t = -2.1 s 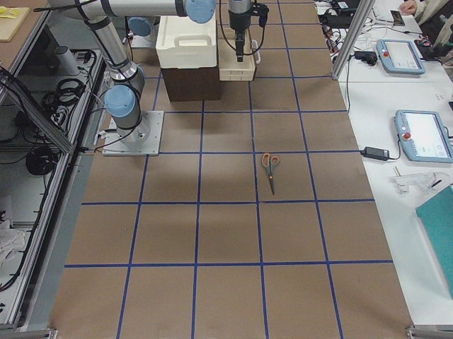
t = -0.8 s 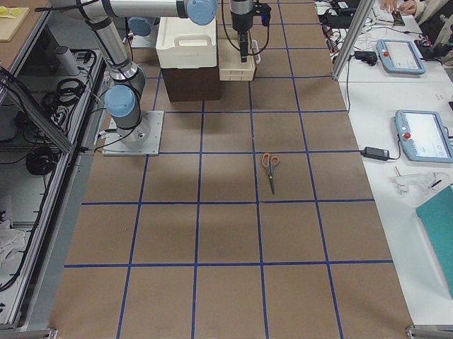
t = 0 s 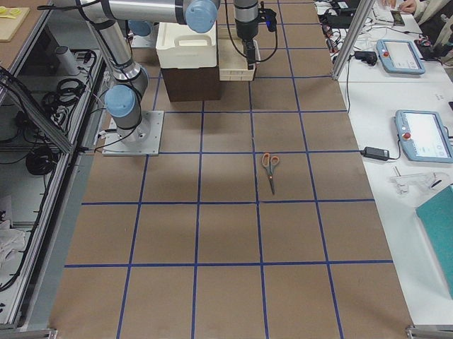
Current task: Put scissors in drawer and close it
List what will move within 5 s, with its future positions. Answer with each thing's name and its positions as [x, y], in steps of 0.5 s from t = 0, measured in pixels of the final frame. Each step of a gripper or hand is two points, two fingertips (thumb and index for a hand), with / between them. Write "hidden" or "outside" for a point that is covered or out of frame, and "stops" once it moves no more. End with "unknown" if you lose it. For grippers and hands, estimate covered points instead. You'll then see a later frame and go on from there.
left gripper: [251, 69]/[251, 61] [263, 92]/[255, 83] [275, 116]/[259, 104] [281, 135]/[261, 125] [283, 149]/[261, 144] [285, 164]/[261, 162] [283, 167]/[261, 166] [281, 170]/[260, 170] [280, 172]/[259, 172] [279, 173]/[260, 173] [277, 174]/[264, 174]
human hand on the right: [401, 6]/[399, 9] [401, 6]/[399, 9] [401, 6]/[399, 9] [401, 8]/[399, 12] [401, 12]/[398, 16] [402, 17]/[398, 21] [402, 13]/[399, 17] [403, 10]/[400, 14] [401, 6]/[399, 10] [399, 4]/[397, 8] [398, 4]/[395, 8]

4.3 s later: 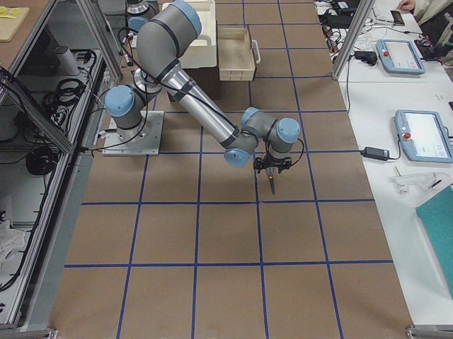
orange-handled scissors: [271, 170] [271, 170] [271, 169] [271, 169] [273, 152] [275, 134] [264, 105] [254, 75] [244, 46] [239, 45] [237, 47]
left gripper: [280, 173]/[259, 173] [278, 174]/[262, 174] [276, 174]/[266, 174] [274, 175]/[269, 175] [276, 158]/[271, 158] [279, 140]/[273, 140] [268, 110]/[263, 110] [257, 81]/[252, 81] [247, 51]/[242, 51] [242, 47]/[237, 47] [241, 46]/[233, 45]

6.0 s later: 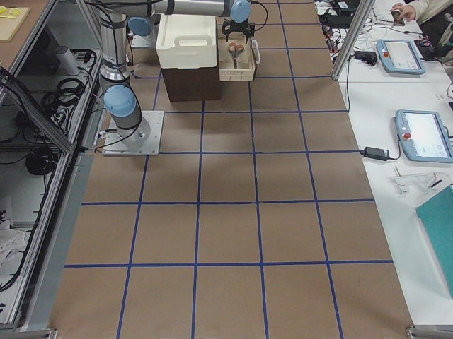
orange-handled scissors: [236, 54] [236, 54] [236, 54] [236, 54] [236, 54] [236, 54] [236, 54] [232, 54] [226, 54] [222, 54] hidden
wooden drawer with white handle: [236, 54] [236, 54] [236, 54] [236, 54] [236, 54] [236, 54] [236, 54] [232, 54] [225, 54] [219, 54] [213, 54]
left gripper: [246, 43]/[227, 42] [254, 45]/[238, 38] [258, 47]/[246, 37] [256, 50]/[248, 41] [254, 52]/[250, 44] stops
right gripper: outside outside outside outside [263, 16]/[263, 11] [269, 31]/[268, 26] [274, 53]/[274, 48] [267, 58]/[266, 53] [255, 58]/[254, 53] [248, 57]/[247, 53] outside
human hand on the right: [396, 6]/[391, 9] [398, 3]/[394, 6] [399, 2]/[396, 5] [400, 2]/[398, 6] stops

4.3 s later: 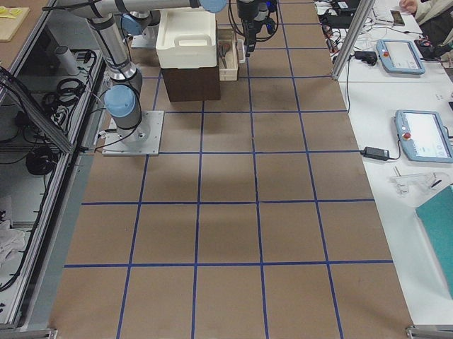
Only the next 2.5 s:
wooden drawer with white handle: [221, 54] [215, 54] [209, 54] [203, 54] stops

